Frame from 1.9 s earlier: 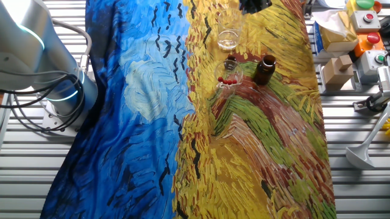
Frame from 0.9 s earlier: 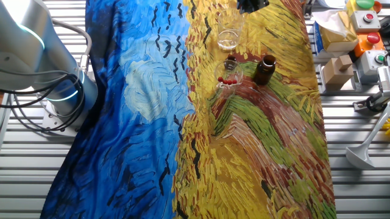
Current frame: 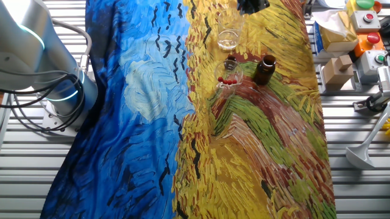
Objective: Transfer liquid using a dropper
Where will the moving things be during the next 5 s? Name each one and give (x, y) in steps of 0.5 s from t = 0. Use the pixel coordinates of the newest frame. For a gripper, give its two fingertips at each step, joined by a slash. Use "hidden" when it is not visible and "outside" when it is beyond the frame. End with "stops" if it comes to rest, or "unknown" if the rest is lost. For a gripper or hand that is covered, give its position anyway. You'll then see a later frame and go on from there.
gripper: (240, 13)/(241, 14) (242, 21)/(243, 22) (242, 22)/(243, 24) (242, 22)/(243, 24) (242, 22)/(243, 24) (242, 23)/(243, 24) (237, 5)/(239, 7) (237, 3)/(238, 5) (235, 4)/(236, 6) (233, 6)/(235, 8) (235, 9)/(237, 11)

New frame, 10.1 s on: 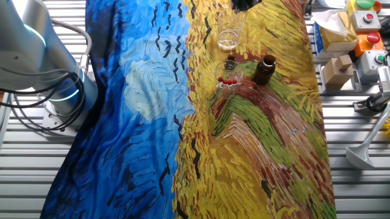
gripper: (235, 12)/(236, 13) (235, 12)/(236, 13) (235, 12)/(236, 13) (235, 12)/(236, 13) (238, 11)/(239, 13) (236, 14)/(237, 16) (234, 18)/(235, 20) (233, 21)/(234, 23) (233, 24)/(234, 25) (233, 26)/(235, 28) (233, 27)/(235, 28)

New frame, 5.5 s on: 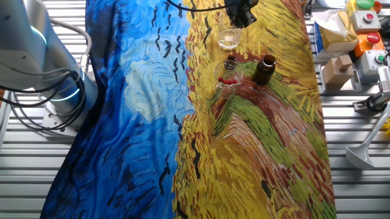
gripper: (233, 27)/(235, 28) (233, 27)/(235, 28) (233, 27)/(235, 29) (232, 25)/(236, 29) (231, 21)/(235, 26) (229, 22)/(232, 26) stops

